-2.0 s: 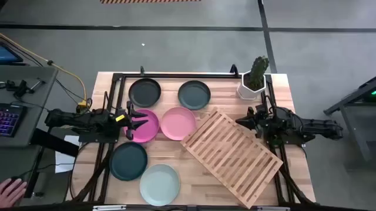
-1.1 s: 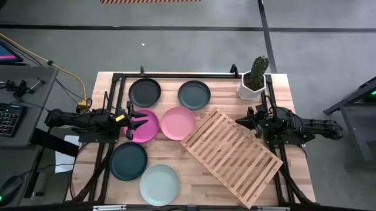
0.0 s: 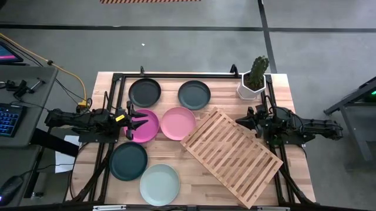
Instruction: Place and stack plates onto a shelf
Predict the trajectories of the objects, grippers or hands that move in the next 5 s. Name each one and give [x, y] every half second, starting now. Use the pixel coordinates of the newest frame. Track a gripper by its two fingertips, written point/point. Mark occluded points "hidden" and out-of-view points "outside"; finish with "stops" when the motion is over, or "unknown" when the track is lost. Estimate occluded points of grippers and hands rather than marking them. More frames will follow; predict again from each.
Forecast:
robot's right gripper: [236, 122]/[236, 122] [236, 122]/[236, 122] [245, 103]/[245, 103] [261, 79]/[261, 79] [218, 72]/[218, 72] [203, 72]/[205, 71] [207, 86]/[214, 87] [206, 94]/[213, 94] [205, 97]/[212, 98] [208, 95]/[209, 95] [209, 79]/[209, 79]

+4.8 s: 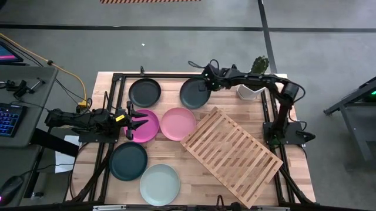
dark teal plate: [195, 93] [195, 80] [238, 141] [255, 172] [255, 172] [255, 171] [256, 173] stops
robot's left gripper: [148, 116]/[148, 120] [148, 116]/[148, 120] [148, 116]/[148, 120] [148, 116]/[148, 120] [148, 116]/[148, 120] [148, 116]/[148, 120] [148, 116]/[148, 120] [148, 116]/[148, 120] [148, 116]/[148, 120] [146, 113]/[146, 118] [108, 86]/[105, 89]
robot's right gripper: [208, 87]/[208, 87] [210, 74]/[210, 74] [243, 123]/[243, 123] [257, 150]/[257, 150] [255, 151]/[255, 151] [258, 150]/[258, 150] [257, 155]/[257, 151] [237, 133]/[239, 126] [201, 101]/[203, 95] [197, 102]/[199, 96] [197, 100]/[198, 95]

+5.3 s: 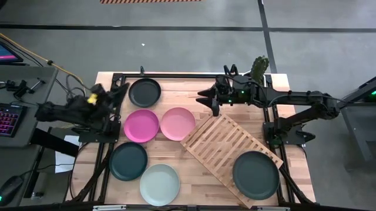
magenta plate: [141, 125] [141, 125] [141, 125] [141, 125] [141, 125] [141, 124] [147, 120] [160, 111] [183, 114] [207, 131] [211, 141]
robot's left gripper: [132, 83]/[131, 86] [146, 95]/[148, 97] [135, 111]/[139, 112] [129, 113]/[132, 114] [129, 113]/[132, 115] [129, 114]/[131, 115] [128, 112]/[128, 112] [133, 97]/[133, 97] [170, 101]/[170, 101] [195, 118]/[195, 118] [201, 122]/[202, 122]
robot's right gripper: [196, 99]/[198, 94] [196, 98]/[197, 93] [196, 99]/[198, 94] [196, 99]/[198, 94] [196, 99]/[198, 94] [196, 99]/[198, 94] [196, 99]/[198, 94] [202, 88]/[204, 82] [210, 81]/[212, 74] [215, 77]/[217, 70] [215, 78]/[217, 71]

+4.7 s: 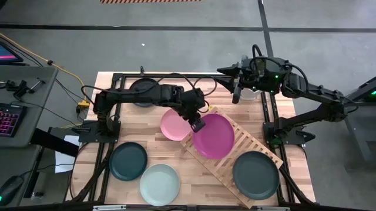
magenta plate: [214, 136] [209, 144] [209, 144] [209, 144] [209, 144] [209, 144] [209, 144] [211, 147] [212, 149] stops
robot's left gripper: [199, 121]/[199, 121] [201, 122]/[201, 122] [187, 101]/[188, 101] [170, 97]/[170, 98] [162, 95]/[162, 95] stops
robot's right gripper: [215, 78]/[217, 71] [215, 79]/[217, 72] [215, 79]/[217, 72] [215, 83]/[217, 76] [202, 95]/[203, 89] [182, 131]/[182, 130] [182, 141]/[182, 141] [188, 139]/[188, 139] [192, 130]/[192, 130] [207, 145]/[207, 145] [222, 138]/[222, 138]

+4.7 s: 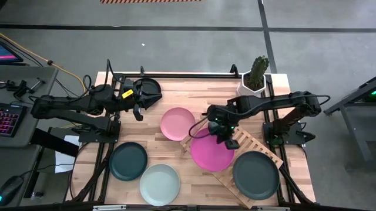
magenta plate: [212, 149] [216, 146] [219, 142] stops
light pink plate: [178, 124] [178, 124] [178, 124] [178, 124] [178, 124] [178, 124] [178, 124] [178, 123] [175, 122] [173, 120] [167, 101]
robot's left gripper: [162, 95]/[162, 95] [162, 94]/[162, 95] [162, 94]/[162, 95] [162, 94]/[162, 95] [162, 94]/[162, 95] [162, 101]/[164, 102] [157, 114]/[163, 116] [159, 118]/[165, 118] [160, 120]/[165, 120] [159, 118]/[159, 118] [149, 95]/[150, 95]
robot's right gripper: [218, 143]/[218, 143] [222, 136]/[222, 136] [213, 126]/[213, 126] [204, 116]/[204, 116] [202, 112]/[202, 112] [202, 111]/[202, 111] [202, 112]/[202, 112] [202, 112]/[202, 112] [202, 112]/[202, 112] [202, 112]/[202, 112] [201, 107]/[201, 107]

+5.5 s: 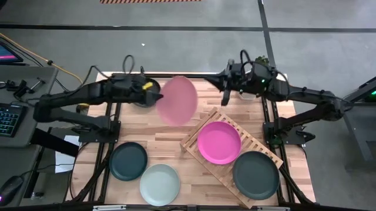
light pink plate: [177, 101] [206, 123] [228, 146] [245, 169] [252, 164] [255, 162] [257, 175] stops
robot's left gripper: [163, 96]/[163, 96] [194, 109]/[194, 109] [224, 126]/[224, 126] [242, 144]/[242, 144] [249, 139]/[249, 139] [249, 133]/[249, 136] [232, 114]/[232, 120] [200, 92]/[200, 97] [159, 83]/[160, 86] [150, 80]/[152, 83] [152, 90]/[152, 90]
robot's right gripper: [205, 77]/[205, 77] [218, 58]/[218, 58] [228, 53]/[228, 53] [228, 55]/[228, 55] [228, 55]/[228, 55] [228, 55]/[228, 55] [232, 61]/[232, 61] [230, 80]/[230, 80] [207, 87]/[207, 87] [177, 90]/[177, 90] [178, 77]/[178, 77]

